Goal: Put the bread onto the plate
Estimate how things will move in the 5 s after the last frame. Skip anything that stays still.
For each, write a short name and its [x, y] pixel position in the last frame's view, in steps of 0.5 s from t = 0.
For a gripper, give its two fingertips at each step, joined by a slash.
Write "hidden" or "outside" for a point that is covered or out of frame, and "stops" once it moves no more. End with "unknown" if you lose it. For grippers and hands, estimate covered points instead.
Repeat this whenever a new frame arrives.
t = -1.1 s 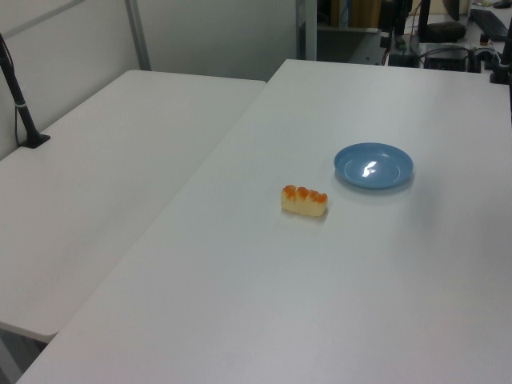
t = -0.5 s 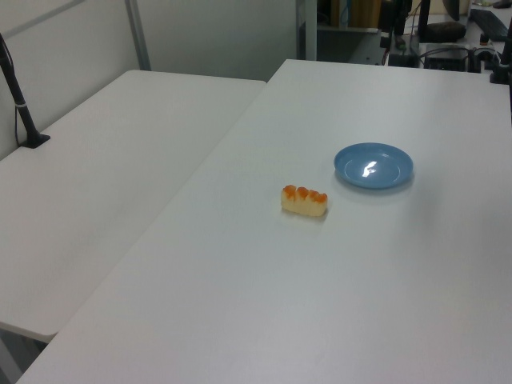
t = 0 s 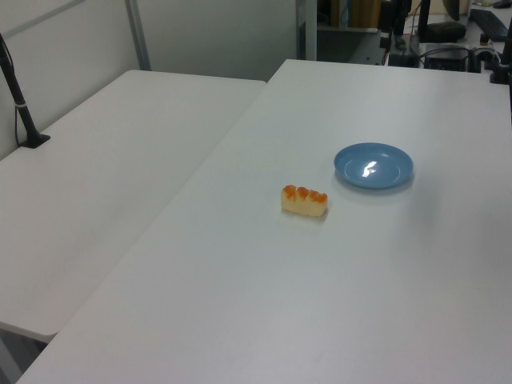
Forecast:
bread loaf with orange top: [304, 201] [304, 201] [304, 201] [304, 201] [304, 201] [304, 201] [304, 199] [318, 181] [360, 142] [370, 143] [366, 156]
gripper: [398, 35]/[385, 48] [397, 37]/[385, 50] [383, 62]/[374, 77] [352, 121]/[342, 140] [342, 153]/[331, 174] [325, 180]/[309, 200] [316, 192]/[302, 207] [314, 185]/[311, 188] [366, 137]/[365, 139] [374, 143]/[373, 145] [370, 156]/[368, 160]

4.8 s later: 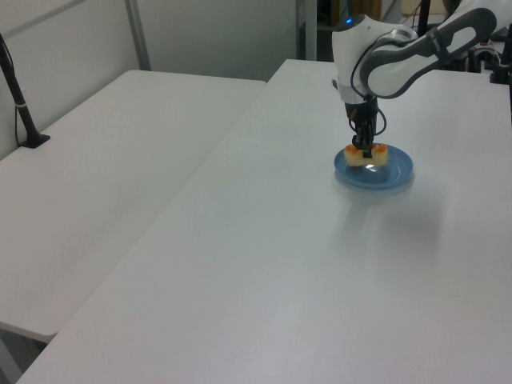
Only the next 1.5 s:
gripper: [370, 154]/[369, 157] [375, 147]/[368, 163] [398, 90]/[382, 110] [424, 27]/[401, 34]

